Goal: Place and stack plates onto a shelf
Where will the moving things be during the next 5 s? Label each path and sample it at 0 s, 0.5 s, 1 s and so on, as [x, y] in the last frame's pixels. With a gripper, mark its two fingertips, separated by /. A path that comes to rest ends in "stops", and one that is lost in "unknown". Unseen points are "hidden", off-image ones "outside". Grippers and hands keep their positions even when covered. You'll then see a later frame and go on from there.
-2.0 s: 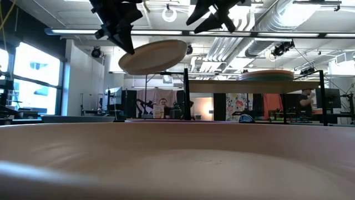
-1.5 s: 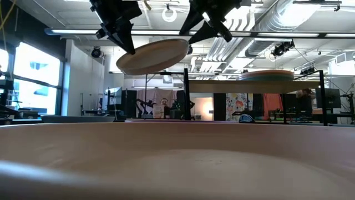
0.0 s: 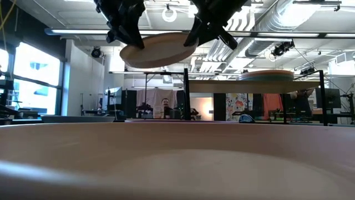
beige plate: [159, 51] [184, 50] [218, 46] [252, 49] [262, 55] [263, 59] [263, 64] [263, 68] stops
robot's left gripper: [143, 51]/[144, 49] [153, 29]/[155, 24] [152, 21]/[154, 17] [142, 26]/[146, 25] [136, 32]/[139, 33] [132, 34]/[135, 36] [129, 36]/[132, 38] stops
robot's right gripper: [186, 47]/[187, 48] [205, 45]/[206, 45] [238, 40]/[238, 40] [269, 40]/[270, 40] [280, 48]/[280, 48] [283, 57]/[284, 58] [280, 61]/[281, 62] [282, 68]/[282, 69] [281, 71]/[282, 71] [278, 70]/[284, 74] [279, 62]/[285, 67]

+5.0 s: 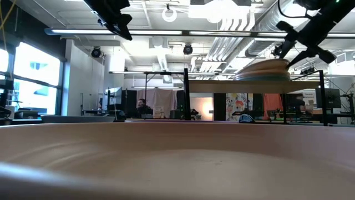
robot's left gripper: [129, 39]/[132, 40] [129, 39]/[132, 40] [129, 39]/[132, 40] [129, 39]/[132, 40] [129, 39]/[132, 40] [129, 39]/[132, 40] [129, 39]/[132, 40] [129, 39]/[132, 40] [128, 40]/[131, 41] [122, 53]/[125, 53] [112, 76]/[116, 75]
robot's right gripper: [279, 62]/[285, 67] [284, 62]/[291, 67] [287, 67]/[294, 72] [277, 62]/[283, 67] [241, 53]/[245, 60] [233, 59]/[237, 65] [239, 65]/[244, 71] [245, 65]/[251, 71] [248, 55]/[253, 61] [236, 41]/[240, 48] [235, 38]/[238, 44]

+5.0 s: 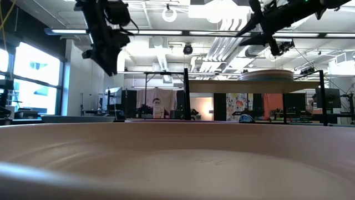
blue plate: [78, 119] [78, 119] [78, 119] [78, 119] [78, 119] [78, 119] [91, 115] [110, 95] [140, 53] [161, 23] [168, 19]
robot's left gripper: [112, 76]/[116, 75] [107, 93]/[111, 92] [106, 105]/[110, 105] [102, 114]/[107, 115] [99, 122]/[103, 124] [100, 124]/[102, 125] [100, 122]/[100, 122] [110, 95]/[110, 95] [129, 58]/[129, 58] [159, 27]/[159, 27] [159, 30]/[159, 30]
robot's right gripper: [235, 38]/[238, 44] [236, 39]/[239, 46] [238, 45]/[241, 51] [238, 47]/[242, 53] [238, 47]/[242, 53] [239, 48]/[243, 54] [238, 47]/[242, 53] [234, 34]/[236, 41] [233, 12]/[234, 20] [233, 8]/[235, 15] outside/[237, 2]

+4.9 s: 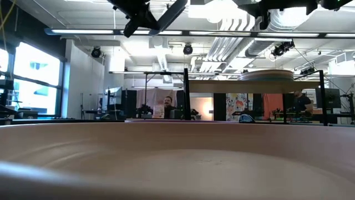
blue plate: [169, 16] [161, 33] [151, 51] [158, 49] [164, 46] [171, 44] [174, 43] [174, 42] [181, 47] [199, 56] [212, 64]
robot's left gripper: [160, 28]/[160, 28] [148, 44]/[148, 44] [134, 56]/[134, 56] [132, 59]/[132, 59] [142, 60]/[142, 60] [151, 53]/[150, 53] [152, 53]/[152, 53] [153, 52]/[152, 53] [154, 49]/[153, 52] [146, 42]/[146, 46] [147, 43]/[147, 47]
robot's right gripper: outside/[237, 6] [221, 1]/[223, 7] [206, 21]/[210, 26] [192, 34]/[197, 39] [190, 37]/[195, 41] [192, 39]/[197, 43] [195, 42]/[195, 42] [196, 42]/[196, 42] [200, 45]/[200, 45] [224, 53]/[224, 53] [236, 59]/[236, 59]

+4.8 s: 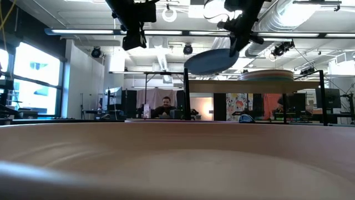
blue plate: [211, 62] [212, 68] [212, 72] [214, 73] [219, 74] [215, 73] stops
robot's left gripper: [146, 42]/[146, 46] [147, 43]/[147, 47] [147, 43]/[147, 47] [147, 43]/[147, 47] [147, 43]/[147, 47] [147, 43]/[147, 47] [147, 43]/[147, 47] [147, 43]/[147, 47] [147, 43]/[147, 47] [149, 56]/[150, 58] [151, 73]/[154, 71]
robot's right gripper: [232, 57]/[232, 57] [234, 62]/[234, 62] [231, 72]/[231, 72] [236, 73]/[236, 73] [244, 73]/[244, 73] [236, 72]/[236, 72] [232, 72]/[232, 72] [228, 72]/[229, 72] [228, 72]/[231, 72] [226, 59]/[228, 60] [225, 52]/[227, 53]

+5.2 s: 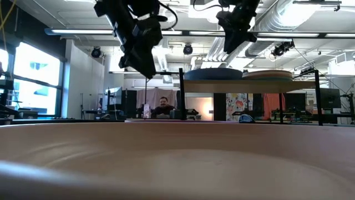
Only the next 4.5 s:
purple plate: [180, 122] [180, 122] [180, 122] [180, 122] [180, 122] [180, 115] [181, 92] [182, 69] [174, 63] [175, 57]
robot's left gripper: [152, 78]/[155, 76] [149, 84]/[152, 80] [145, 112]/[148, 110] [146, 127]/[149, 125] [150, 127]/[153, 125] [149, 135]/[152, 134] [155, 119]/[155, 119] [162, 74]/[162, 74] [152, 57]/[152, 57] [154, 52]/[154, 52]
robot's right gripper: [226, 52]/[228, 53] [222, 48]/[225, 50] [219, 41]/[221, 43] [219, 39]/[221, 41] [221, 40]/[224, 42] [221, 40]/[224, 42] [222, 41]/[224, 43] [214, 40]/[216, 41] [199, 31]/[201, 32] [195, 28]/[197, 28]

